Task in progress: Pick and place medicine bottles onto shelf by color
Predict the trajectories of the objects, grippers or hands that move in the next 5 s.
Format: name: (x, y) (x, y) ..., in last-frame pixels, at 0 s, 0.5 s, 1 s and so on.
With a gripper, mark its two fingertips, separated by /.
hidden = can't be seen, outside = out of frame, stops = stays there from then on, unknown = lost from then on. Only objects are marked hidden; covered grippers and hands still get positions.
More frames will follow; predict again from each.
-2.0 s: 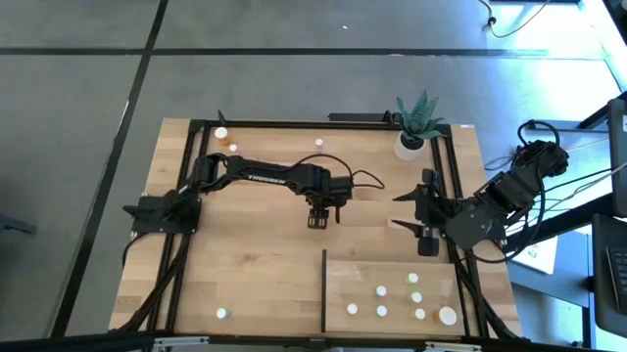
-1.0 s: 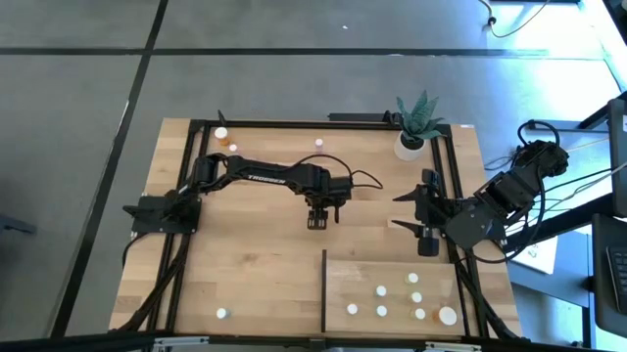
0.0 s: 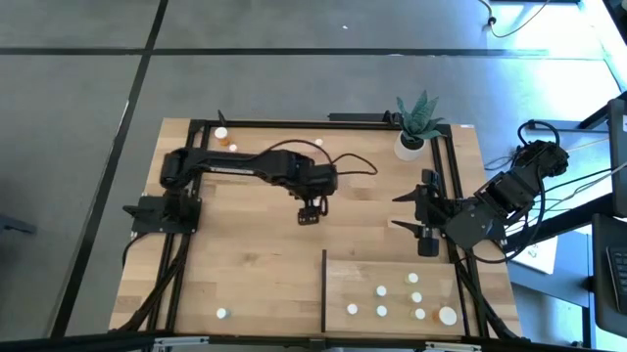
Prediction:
robot's left gripper: (315, 189)/(316, 211) (305, 203)/(306, 228) (301, 214)/(301, 240) (296, 220)/(297, 246) (274, 213)/(275, 241) (265, 187)/(269, 215) (266, 180)/(272, 206) stops
robot's right gripper: (392, 222)/(393, 202) (388, 224)/(390, 204) (386, 222)/(388, 202) (365, 224)/(366, 205) (338, 220)/(337, 203) (326, 213)/(325, 197) (325, 213)/(325, 197) (325, 213)/(324, 198) stops

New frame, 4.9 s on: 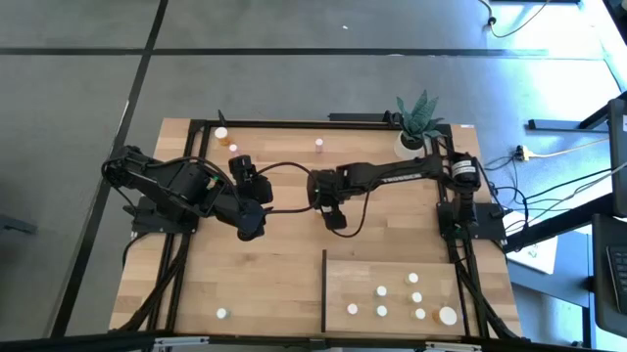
orange medicine bottle with white cap: (321, 207) hidden hidden hidden hidden (384, 223) hidden hidden (441, 280) (441, 286) hidden
robot's left gripper: (267, 180)/(272, 207) (267, 180)/(272, 207) (267, 180)/(272, 207) (267, 180)/(272, 207) (269, 180)/(274, 207) (293, 190)/(293, 219) (315, 214)/(310, 243) (331, 241)/(322, 270) (342, 236)/(333, 266) stops
robot's right gripper: (323, 216)/(320, 197) (322, 216)/(319, 200) (320, 215)/(318, 201) (323, 212)/(321, 199) (344, 218)/(343, 203) (383, 227)/(385, 211) (416, 256)/(419, 239) (437, 274)/(441, 258) (440, 284)/(446, 268) (438, 291)/(444, 276) (441, 295)/(445, 279)

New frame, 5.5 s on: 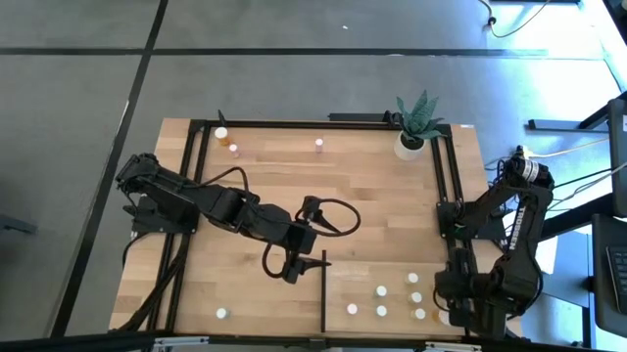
robot's left gripper: (340, 233)/(331, 263) (340, 233)/(331, 263) (340, 233)/(331, 263) (340, 234)/(331, 263) (339, 234)/(330, 264) (339, 234)/(330, 264) (339, 234)/(330, 264) (339, 234)/(330, 264) (319, 234)/(311, 265) (266, 261)/(262, 289) (235, 291)/(232, 320)
robot's right gripper: (439, 294)/(439, 276) (438, 298)/(437, 281) (438, 299)/(436, 282) (437, 301)/(436, 284) (439, 301)/(437, 284) (439, 302)/(438, 283) (439, 305)/(438, 283) (443, 303)/(442, 280) (436, 307)/(434, 282) (409, 289)/(408, 264) (390, 283)/(387, 259)

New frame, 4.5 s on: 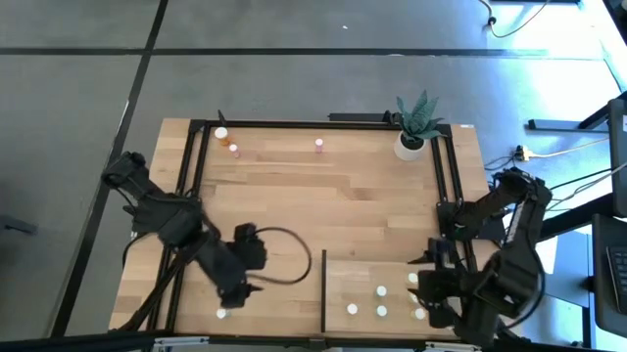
robot's left gripper: (266, 261)/(262, 289) (235, 291)/(232, 320) (229, 307)/(229, 336) (220, 304)/(222, 331) (221, 299)/(224, 324) (222, 298)/(224, 322) (221, 294)/(224, 318) (222, 295)/(225, 319) (226, 295)/(229, 319) (224, 296)/(226, 320) (223, 298)/(224, 319)
robot's right gripper: (409, 289)/(408, 264) (390, 283)/(387, 259) (384, 278)/(381, 254) stops

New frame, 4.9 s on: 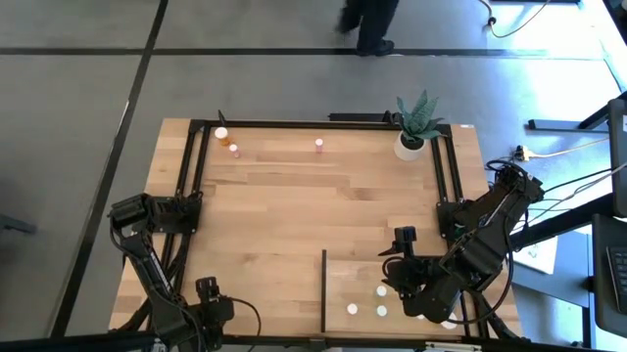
robot's left gripper: (223, 298)/(225, 320) (223, 301)/(224, 318) (224, 303)/(225, 317) (223, 307)/(224, 321) (224, 307)/(224, 320) (227, 306)/(228, 320) (227, 309)/(228, 318) (231, 308)/(232, 315) (258, 271)/(258, 278) (289, 205)/(289, 211) (321, 177)/(320, 183)
robot's right gripper: (383, 280)/(380, 255) (383, 280)/(380, 255) (383, 280)/(380, 255) (383, 280)/(380, 255) (383, 280)/(380, 255) (383, 280)/(380, 255) (383, 280)/(380, 255) (380, 276)/(379, 252) (387, 268)/(385, 243) (392, 256)/(391, 230) (389, 249)/(388, 223)

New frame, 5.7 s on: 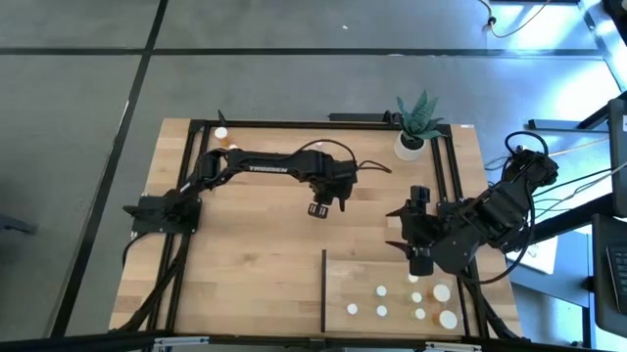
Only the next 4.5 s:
robot's left gripper: (331, 193)/(329, 199) (331, 199)/(329, 204) (331, 202)/(329, 207) (330, 203)/(329, 208) (332, 203)/(329, 210) (333, 195)/(329, 204) (334, 197)/(330, 207) (338, 189)/(335, 199) (330, 188)/(326, 197) (320, 173)/(318, 184)

